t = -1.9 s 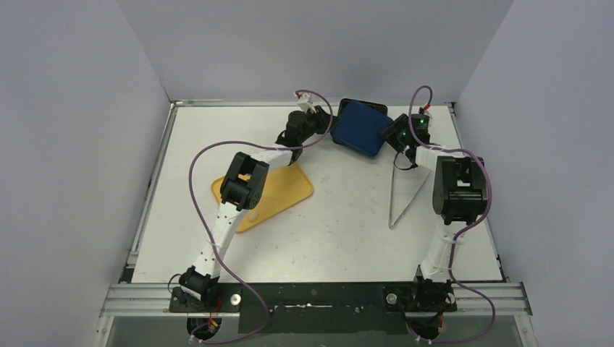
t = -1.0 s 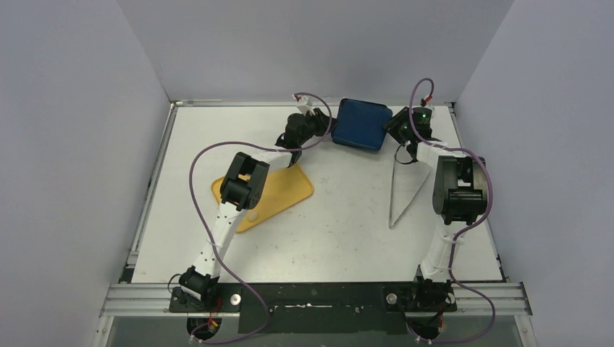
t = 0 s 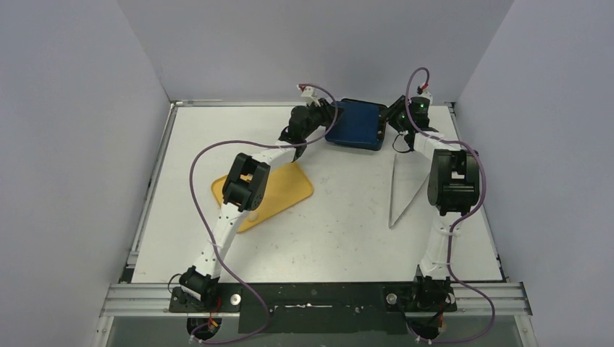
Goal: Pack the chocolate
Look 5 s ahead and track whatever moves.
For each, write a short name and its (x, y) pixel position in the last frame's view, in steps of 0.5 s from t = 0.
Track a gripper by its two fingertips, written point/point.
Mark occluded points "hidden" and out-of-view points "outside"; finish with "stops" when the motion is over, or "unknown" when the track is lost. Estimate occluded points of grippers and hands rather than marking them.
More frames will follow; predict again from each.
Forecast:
robot's left gripper: (341, 109)/(343, 109) (333, 117)/(341, 118) (325, 118)/(335, 119) (326, 119)/(334, 119) (323, 119)/(332, 120) (319, 118)/(327, 118) (322, 124)/(327, 123) (328, 121)/(331, 121) (331, 116)/(334, 116) (335, 114)/(339, 115) (336, 120)/(339, 120)
robot's right gripper: (382, 113)/(387, 117) (381, 115)/(387, 119) (380, 118)/(386, 121) (374, 119)/(379, 122) (370, 122)/(375, 125) (370, 122)/(374, 124) (370, 121)/(373, 123) (374, 120)/(378, 122) (377, 119)/(380, 121) (382, 118)/(385, 120) (383, 118)/(386, 120)

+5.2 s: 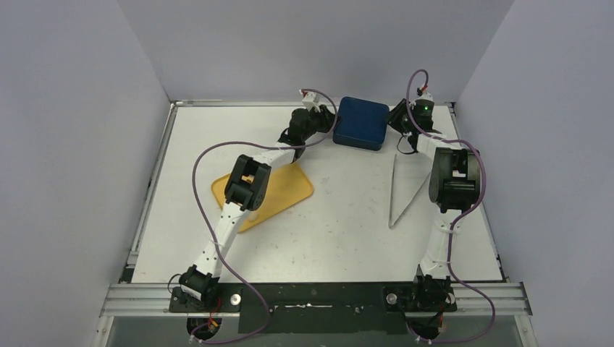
blue tin lid: (362, 121) (362, 121) (361, 122) (360, 123) (353, 131) (345, 141) stops
dark chocolate tin base: (361, 126) (361, 126) (360, 126) (359, 126) (352, 135) (344, 146) stops
robot's left gripper: (337, 118)/(340, 118) (337, 117)/(341, 118) (333, 120)/(342, 121) (336, 122)/(343, 122) (327, 132)/(333, 132) (321, 140)/(326, 140) (319, 127)/(326, 126) (318, 135)/(325, 135) stops
robot's right gripper: (384, 117)/(387, 119) (385, 114)/(389, 116) (383, 112)/(393, 119) (376, 116)/(385, 123) (369, 126)/(376, 131) (362, 137)/(372, 142) (370, 135)/(379, 141) (370, 138)/(377, 141) (369, 136)/(375, 139) stops

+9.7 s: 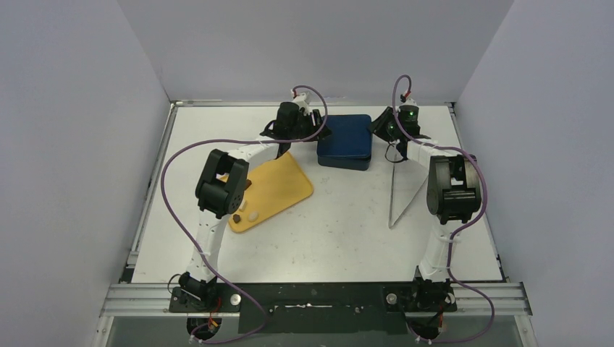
robot's left gripper: (322, 133)/(330, 133) (311, 145)/(325, 144) (316, 151)/(328, 148) (318, 149)/(330, 145) (318, 153)/(328, 148) (320, 155)/(330, 149) (321, 153)/(330, 147) (320, 153)/(330, 148) (320, 151)/(329, 147) stops
robot's right gripper: (370, 127)/(372, 128) (371, 128)/(373, 130) (371, 128)/(373, 130) (371, 127)/(373, 129) (371, 128)/(373, 129) (371, 128)/(373, 129) (371, 127)/(374, 129) (373, 128)/(375, 129) (374, 128)/(376, 130) (374, 127)/(378, 130) (378, 126)/(385, 130)

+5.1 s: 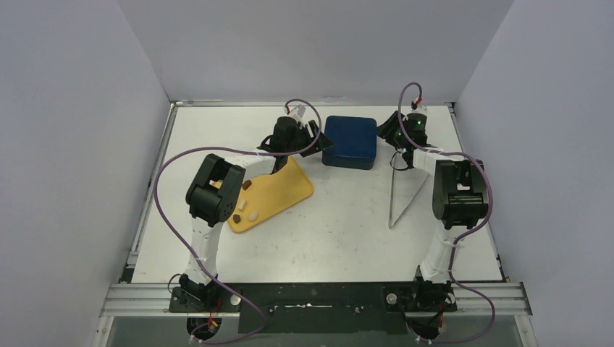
robot's left gripper: (323, 148)/(333, 144) (325, 146)/(335, 143) (323, 145)/(333, 142) (327, 126)/(334, 125) (351, 138)/(356, 138) (352, 140)/(356, 140) (363, 134)/(368, 135) (356, 137)/(361, 137) (356, 135)/(360, 136) (355, 135)/(360, 136) (348, 131)/(353, 131)
robot's right gripper: (378, 129)/(385, 133) (378, 134)/(382, 136) (379, 134)/(381, 135) (379, 133)/(382, 135) (383, 134)/(384, 134) (383, 135)/(384, 136) (383, 135)/(384, 136) (388, 132)/(389, 133) (385, 114)/(385, 114) (378, 119)/(378, 119) (377, 117)/(377, 117)

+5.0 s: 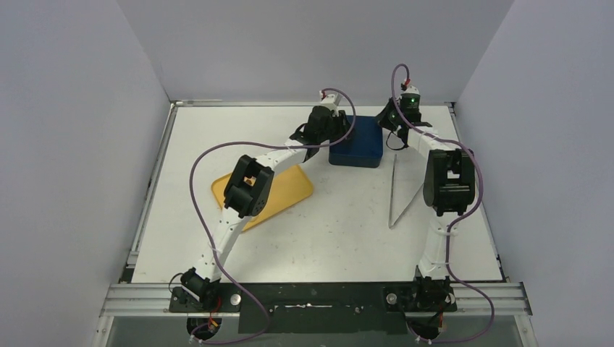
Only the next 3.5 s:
blue tin lid: (356, 138) (356, 138) (356, 138) (356, 138) (356, 138) (356, 138) (368, 134) (368, 133)
dark chocolate tin base: (356, 143) (356, 143) (356, 143) (356, 143) (356, 143) (356, 143) (367, 140) (368, 139)
robot's left gripper: (348, 131)/(354, 131) (345, 126)/(350, 126) (337, 121)/(342, 121) (336, 121)/(341, 121) (333, 123)/(340, 123) (328, 142)/(339, 143) (341, 143)/(348, 143) (322, 135)/(343, 134)
robot's right gripper: (377, 118)/(377, 118) (379, 122)/(379, 122) (378, 121)/(378, 121) (381, 124)/(381, 124) (380, 126)/(383, 127) (374, 131)/(396, 139) (376, 129)/(400, 137) (381, 141)/(406, 148)

